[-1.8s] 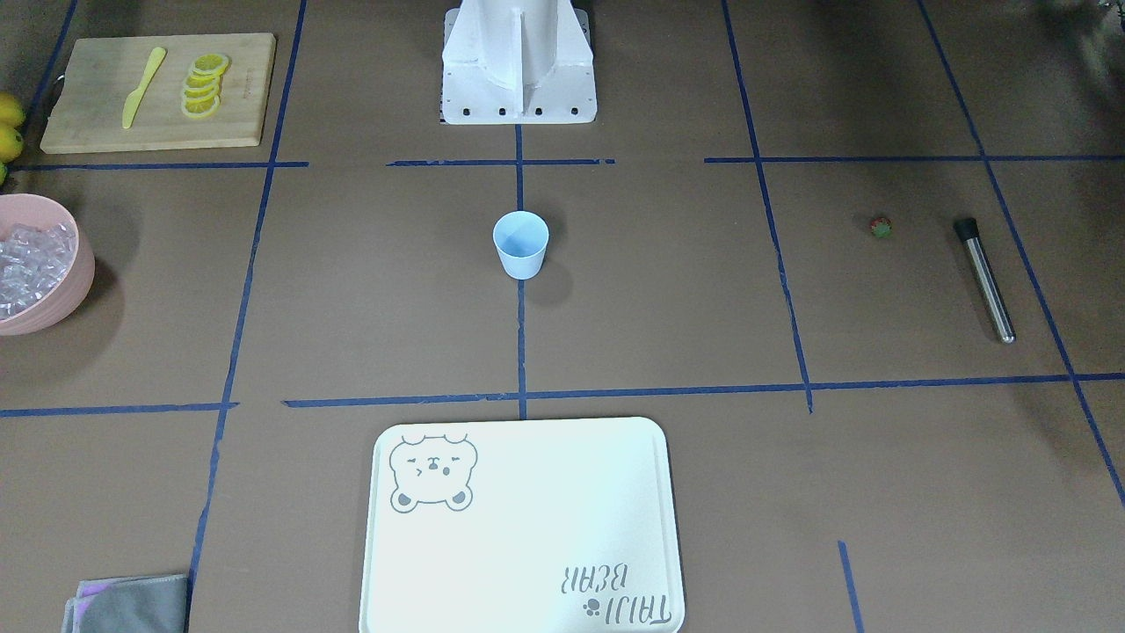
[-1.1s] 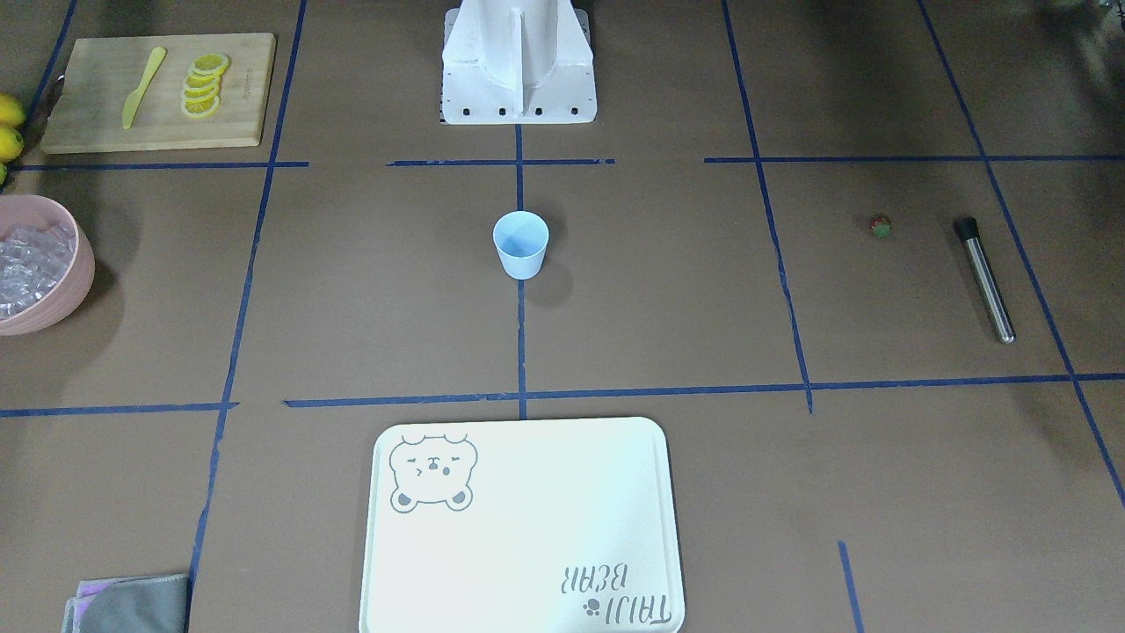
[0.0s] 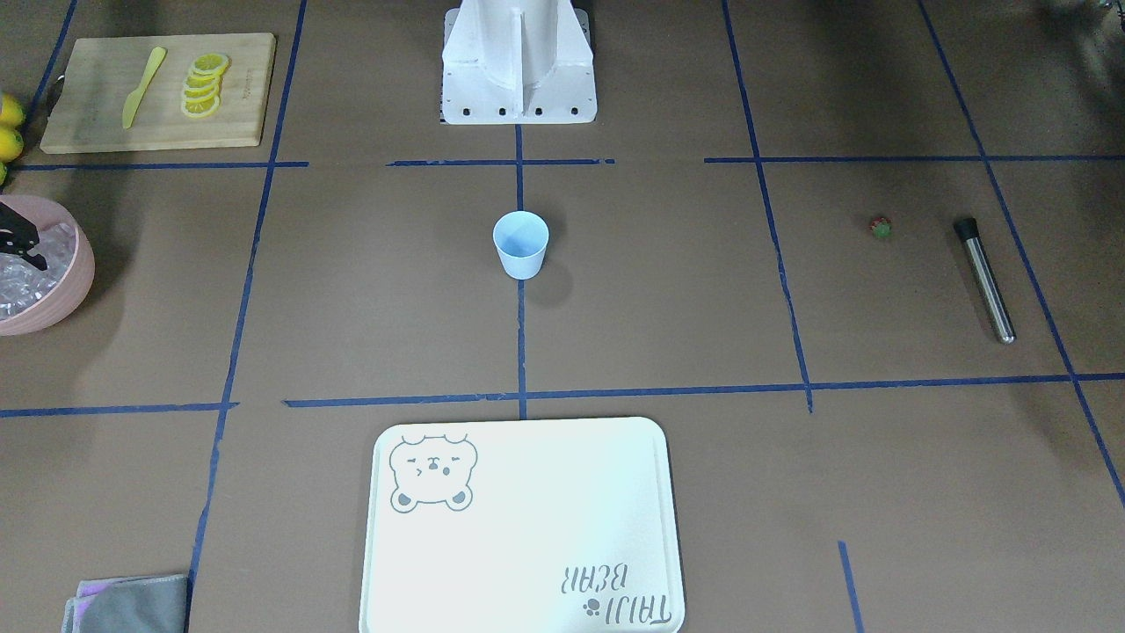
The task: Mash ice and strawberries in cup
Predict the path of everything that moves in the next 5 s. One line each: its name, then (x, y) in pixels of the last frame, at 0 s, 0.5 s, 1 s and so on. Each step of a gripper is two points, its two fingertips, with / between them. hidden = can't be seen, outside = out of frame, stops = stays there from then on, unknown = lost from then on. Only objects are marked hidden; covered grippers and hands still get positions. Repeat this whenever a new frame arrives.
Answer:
clear ice cube: hidden hidden hidden hidden hidden (258, 295) (369, 270) (429, 260) (489, 250) (522, 244) hidden
robot's left gripper: outside outside outside outside outside outside outside outside/(1123, 233) outside/(1114, 234) stops
robot's right gripper: (43, 267)/outside (42, 272)/outside (33, 282)/(17, 289) (18, 301)/outside (100, 309)/(81, 317) (288, 299)/(270, 303) (446, 266)/(429, 269) (544, 252)/(528, 252) (537, 248)/(521, 248) (533, 241)/(517, 241) (553, 231)/(496, 232)

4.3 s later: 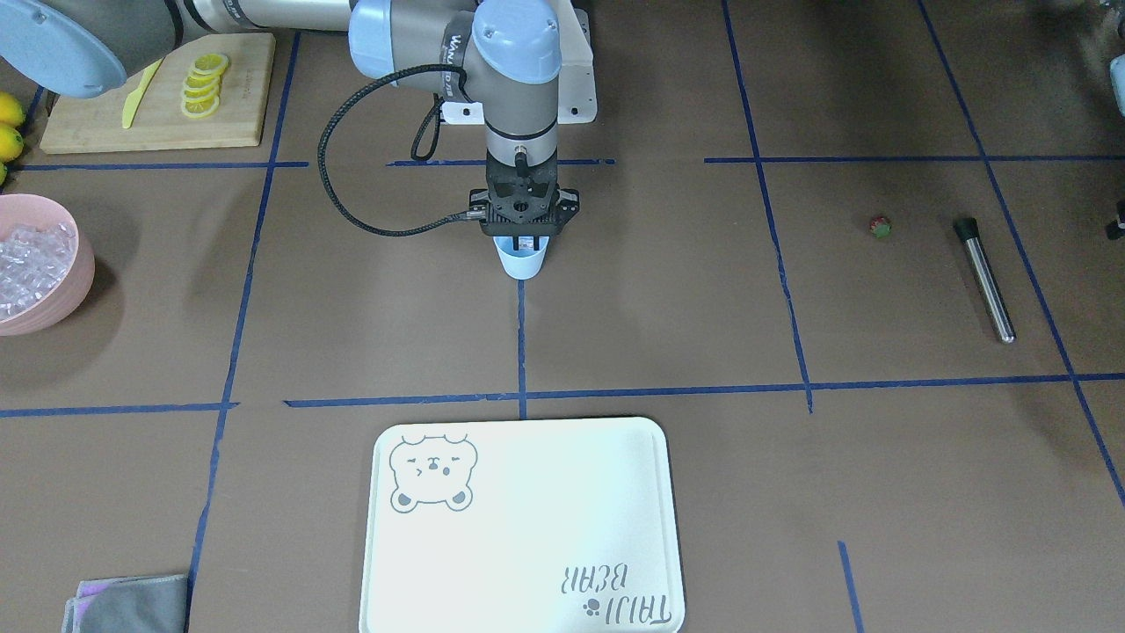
robot's right gripper: (534, 245)/(519, 245) (540, 238)/(504, 238) (552, 226)/(487, 228) (448, 237)/(377, 247) (255, 263)/(177, 283) (74, 247)/outside (19, 236)/outside outside outside (1, 265)/outside (7, 265)/outside

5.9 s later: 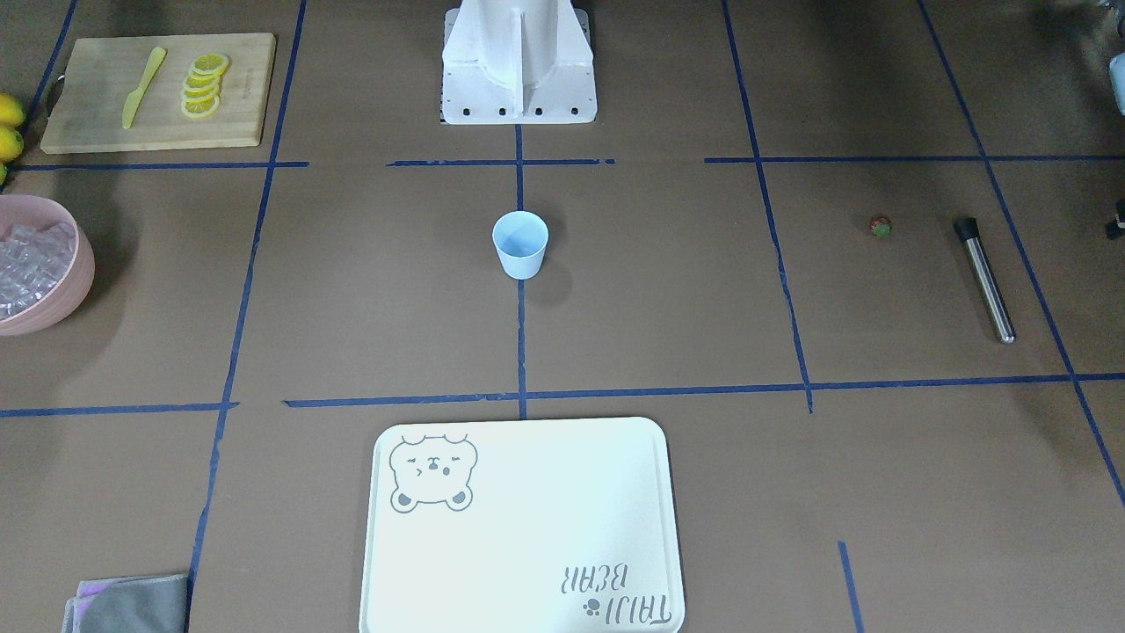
clear ice cube: hidden hidden hidden (214, 236) (402, 225) (465, 228) (508, 234) (522, 241) stops
robot's right gripper: outside outside (10, 259)/outside (219, 233)/(199, 237) (415, 220)/(398, 222) (525, 226)/(509, 225) (535, 235)/(520, 234) (528, 235)/(512, 234) (548, 230)/(491, 227) (535, 223)/(471, 222) (419, 245)/(348, 254)

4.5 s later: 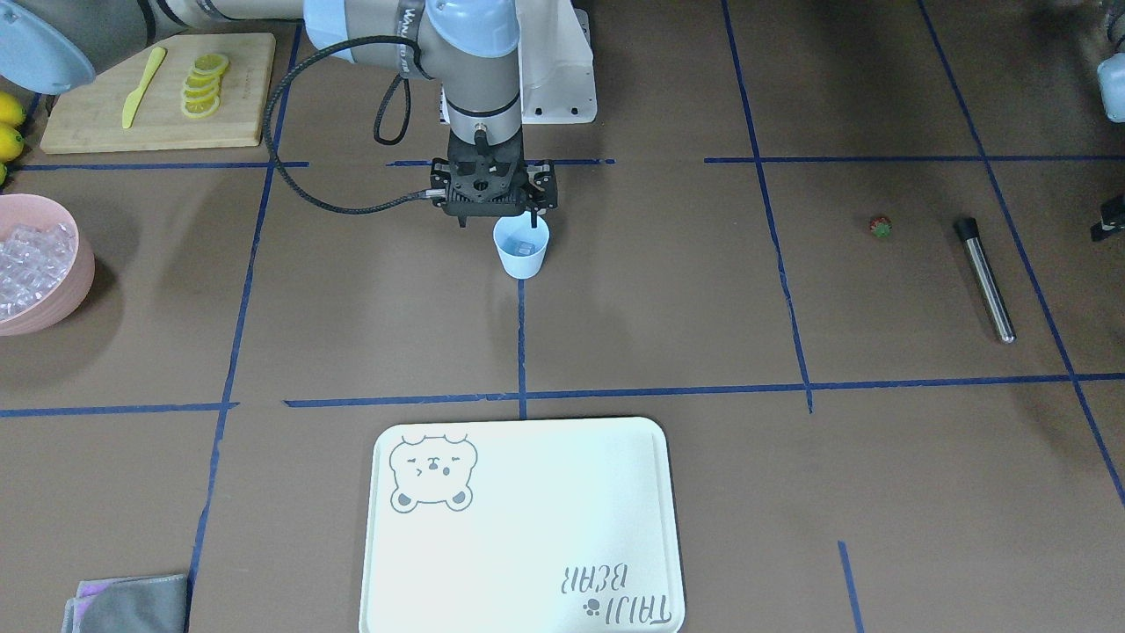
clear ice cube: hidden hidden hidden hidden hidden hidden hidden (19, 257) (22, 257) (112, 260) (234, 265)
robot's right gripper: (531, 224)/(467, 223) (400, 247)/(328, 257) (179, 256)/(98, 278) (56, 235)/outside (32, 246)/outside (28, 252)/outside (41, 247)/outside (36, 250)/(8, 259) (39, 251)/(16, 259) (75, 268)/(50, 274) (265, 276)/(242, 280)

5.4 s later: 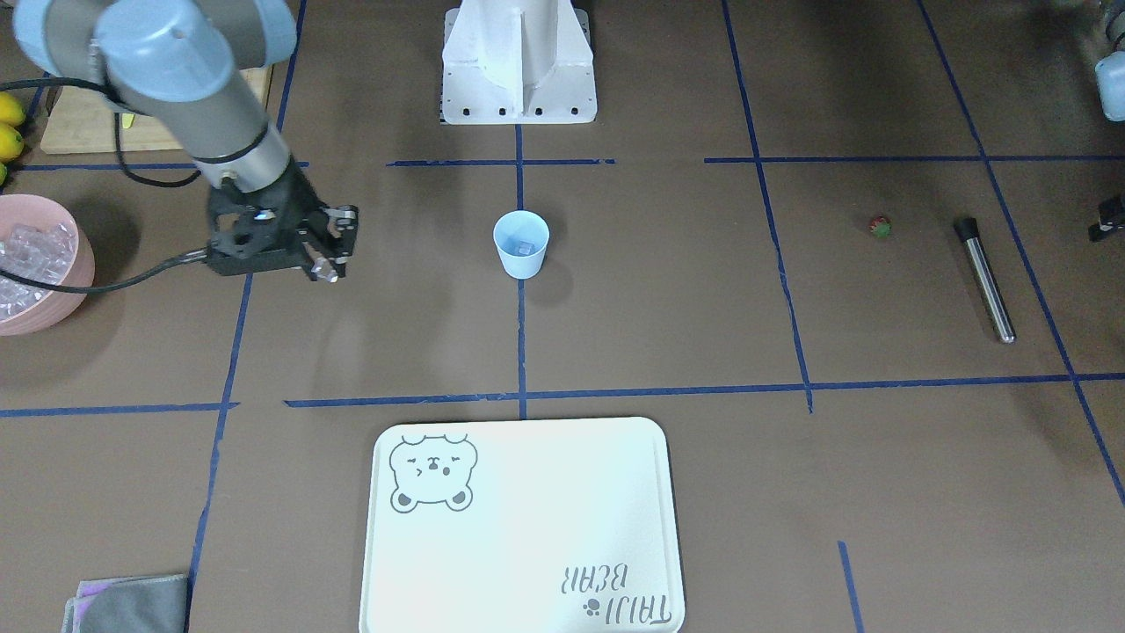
clear ice cube: (325, 269) (488, 234) (512, 239) (520, 249) stops
robot's left gripper: outside/(1093, 237) outside/(1091, 237) outside/(1083, 238) outside/(1082, 238) outside/(1082, 238) outside/(1099, 236) outside outside outside outside outside
robot's right gripper: (398, 265)/(375, 268) (509, 241)/(489, 241) (527, 232)/(507, 232) (548, 225)/(490, 224) (502, 264)/(433, 265) (327, 327)/(247, 339) (78, 341)/outside outside outside outside outside

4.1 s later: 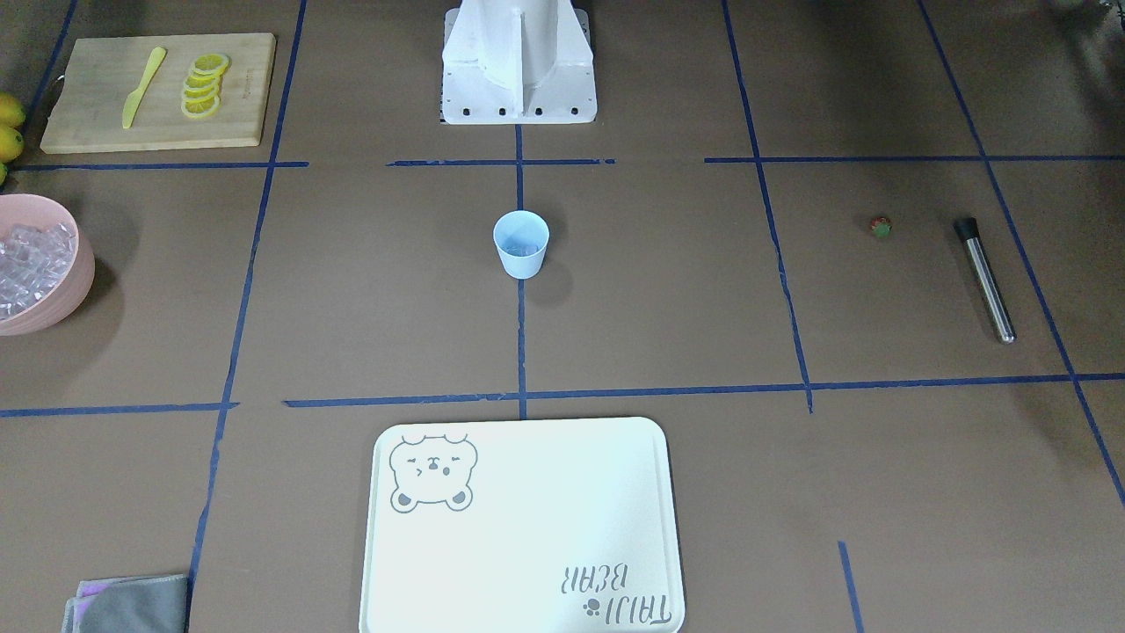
small strawberry: (881, 227) (881, 227) (881, 227) (881, 227) (881, 227) (881, 227) (881, 227) (881, 227) (881, 227) (849, 233) (806, 242)
robot's left gripper: outside outside outside (1116, 274)/(1047, 265) (1000, 262)/(943, 255) (944, 250)/(890, 243) (922, 237)/(869, 228) (907, 234)/(858, 224) (883, 233)/(865, 229) (873, 227)/(856, 223) (823, 245)/(804, 241)

